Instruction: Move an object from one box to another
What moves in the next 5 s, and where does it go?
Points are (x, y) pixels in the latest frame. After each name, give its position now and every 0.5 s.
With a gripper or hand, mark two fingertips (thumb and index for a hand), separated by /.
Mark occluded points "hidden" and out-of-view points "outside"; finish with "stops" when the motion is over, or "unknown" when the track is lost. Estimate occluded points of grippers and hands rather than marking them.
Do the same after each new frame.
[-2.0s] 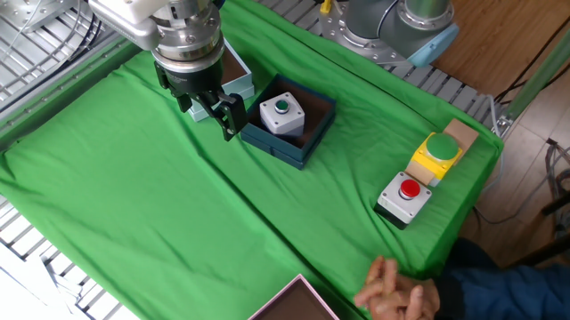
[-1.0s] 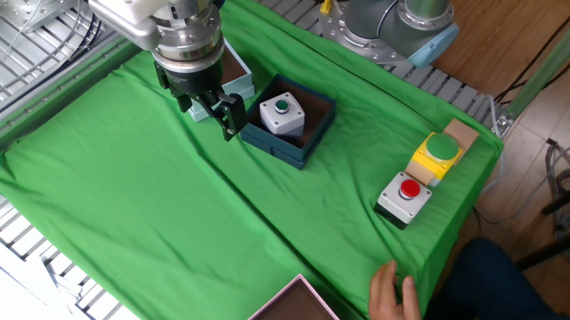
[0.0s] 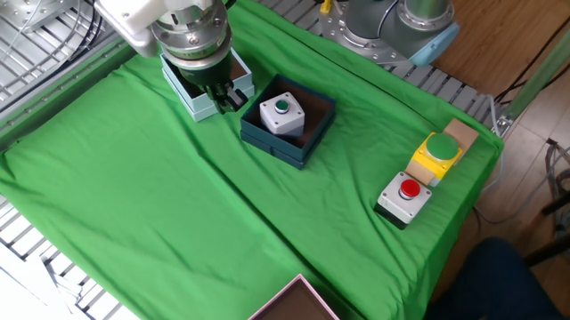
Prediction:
white switch box with green button: (283, 118) (283, 118) (283, 118) (282, 119) (273, 125) (247, 148) (217, 173) (183, 195) (159, 209) stops
dark teal box: (288, 121) (288, 121) (288, 121) (286, 122) (280, 130) (254, 152) (225, 177) (192, 199) (168, 212) stops
hand on the left: outside (523, 261)/(505, 263) (494, 235)/(481, 226) (481, 228)/(473, 217) (481, 228)/(473, 218) outside outside outside outside outside outside
hand on the right: outside outside (441, 142)/(427, 121) (344, 114)/(328, 92) (330, 132)/(310, 105) (306, 153)/(286, 129) (279, 177)/(261, 156) (248, 202)/(232, 184) (248, 195)/(232, 177) (323, 122)/(312, 106) (348, 96)/(341, 81)
gripper: (224, 105)/(224, 104) (227, 104)/(226, 103) (226, 104)/(226, 103) (221, 104)/(221, 104) (211, 114)/(211, 113) (214, 115)/(214, 115) (234, 112)/(216, 104) (235, 112)/(211, 107) (221, 124)/(200, 122) (225, 123)/(210, 120) (233, 125)/(210, 119)

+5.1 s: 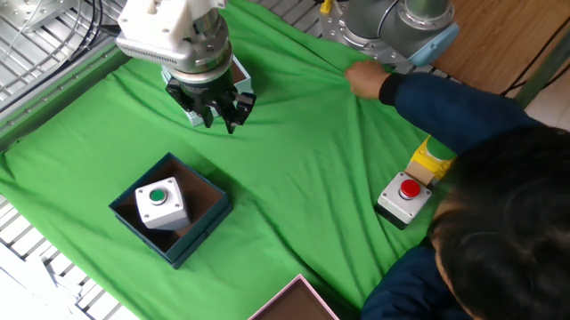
light blue box: (207, 80) (207, 80) (240, 95) (264, 118) stops
hand on the left: outside outside outside outside (486, 234)/(470, 220) (479, 243)/(463, 231) stops
hand on the right: (353, 91)/(346, 76) (265, 103)/(248, 72) (278, 98)/(267, 84) (338, 137)/(326, 126) (443, 215)/(434, 201) (434, 222)/(433, 214) (435, 216)/(434, 209) stops
gripper: (232, 125)/(210, 120) (205, 148)/(177, 142) (183, 182)/(149, 179) (180, 189)/(139, 191) (179, 191)/(135, 196) (180, 190)/(137, 198) (180, 192)/(138, 200) (179, 193)/(137, 202) (181, 193)/(139, 202) (186, 192)/(145, 203) (182, 182)/(135, 196)

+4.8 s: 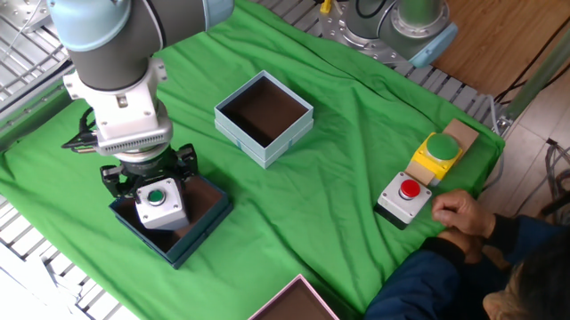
gripper: (181, 185)/(140, 197) (184, 182)/(140, 197) (186, 182)/(140, 198) (176, 193)/(129, 209) (177, 195)/(130, 209) (180, 190)/(132, 205) (180, 192)/(132, 207) (179, 196)/(133, 210) (177, 198)/(135, 211) (155, 200)/(154, 200) (157, 175)/(156, 175)

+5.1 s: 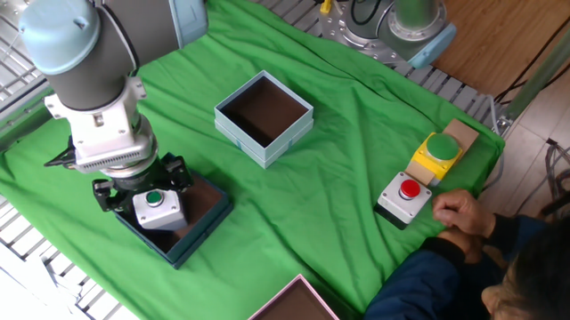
white switch box with green button: (159, 207) (180, 130) (230, 102) (241, 104) (233, 112) (226, 123) (219, 136) (215, 142) stops
light blue box: (264, 118) (264, 118) (264, 118) (256, 125) (247, 134) (242, 137) (235, 140) (230, 145) stops
hand on the left: (479, 242)/(463, 229) (479, 242)/(463, 229) (486, 236)/(472, 222) (487, 232)/(474, 219) (487, 231)/(474, 219) (487, 233)/(474, 219) (485, 236)/(471, 223) (481, 240)/(465, 228) (481, 240)/(465, 228) (481, 241)/(464, 228) (479, 243)/(461, 231)
hand on the right: (435, 214)/(435, 208) (435, 215)/(434, 209) (346, 145)/(331, 120) (314, 140)/(297, 118) (308, 147)/(283, 128) (349, 157)/(326, 136) (418, 186)/(406, 172) (434, 211)/(435, 205) stops
gripper: (179, 197)/(133, 211) (155, 207)/(155, 207) (155, 187)/(155, 187) (162, 151)/(161, 151) (204, 103)/(203, 103) (240, 89)/(240, 88) (240, 101)/(239, 101) (229, 109)/(228, 109) (233, 127)/(211, 124) (235, 137)/(200, 139) (235, 133)/(190, 137)

